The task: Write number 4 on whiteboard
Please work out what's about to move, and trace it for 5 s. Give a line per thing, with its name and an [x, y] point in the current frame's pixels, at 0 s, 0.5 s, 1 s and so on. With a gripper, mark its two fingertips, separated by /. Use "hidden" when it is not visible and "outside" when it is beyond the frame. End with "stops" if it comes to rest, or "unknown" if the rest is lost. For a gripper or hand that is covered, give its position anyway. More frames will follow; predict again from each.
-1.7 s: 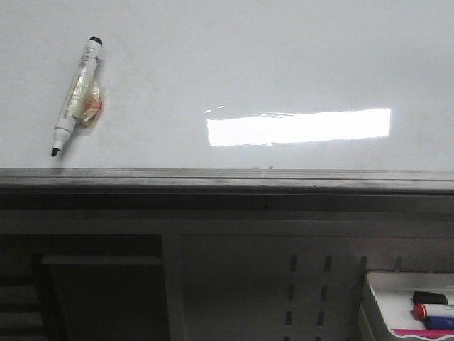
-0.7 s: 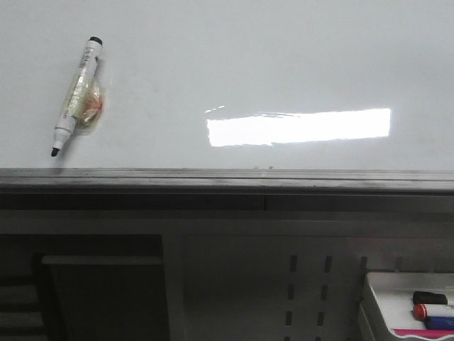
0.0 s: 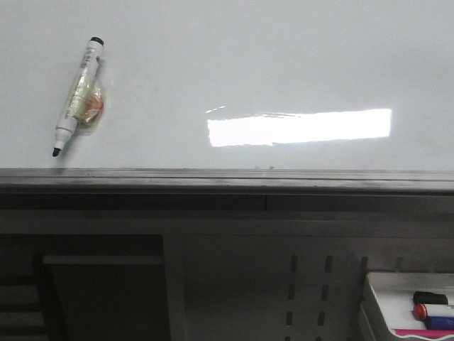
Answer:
robot's left gripper: outside outside outside outside outside outside outside outside outside/[22, 85] [50, 115]/[89, 116] [67, 127]/[76, 127]

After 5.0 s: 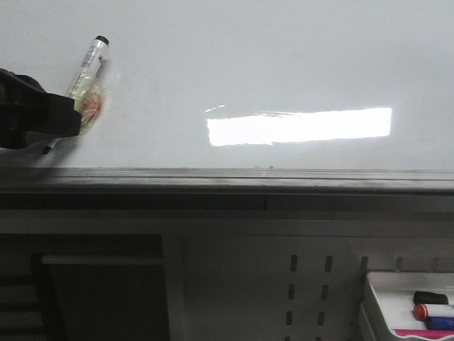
white marker with taped magnet: [82, 95] [153, 63] [190, 45] [205, 38] [212, 48] [195, 19] [198, 53] [207, 76] [210, 91] [163, 91] [142, 99]
robot's left gripper: [67, 127]/[76, 127] [117, 100]/[123, 105] [166, 80]/[170, 93] [171, 72]/[175, 84] [148, 55]/[166, 95] [39, 53]/[69, 88] [29, 62]/[60, 96] [29, 61]/[60, 96] [29, 63]/[60, 97] [115, 121]/[136, 163] [130, 138]/[135, 147]
robot's right gripper: outside outside outside outside outside outside [225, 20]/[234, 20] outside [252, 49]/[262, 48] [196, 24]/[207, 24] [186, 31]/[198, 31]

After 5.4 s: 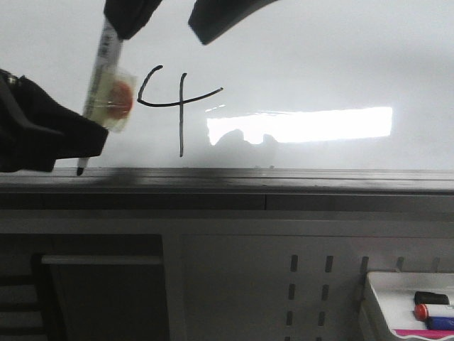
white marker with taped magnet: [106, 90] [68, 90] [70, 95] stops
robot's left gripper: [93, 140]/[100, 143] [65, 129]/[77, 125] [47, 109]/[79, 98] outside outside outside outside outside stops
robot's right gripper: outside/[228, 4] outside outside outside outside outside outside outside outside outside outside

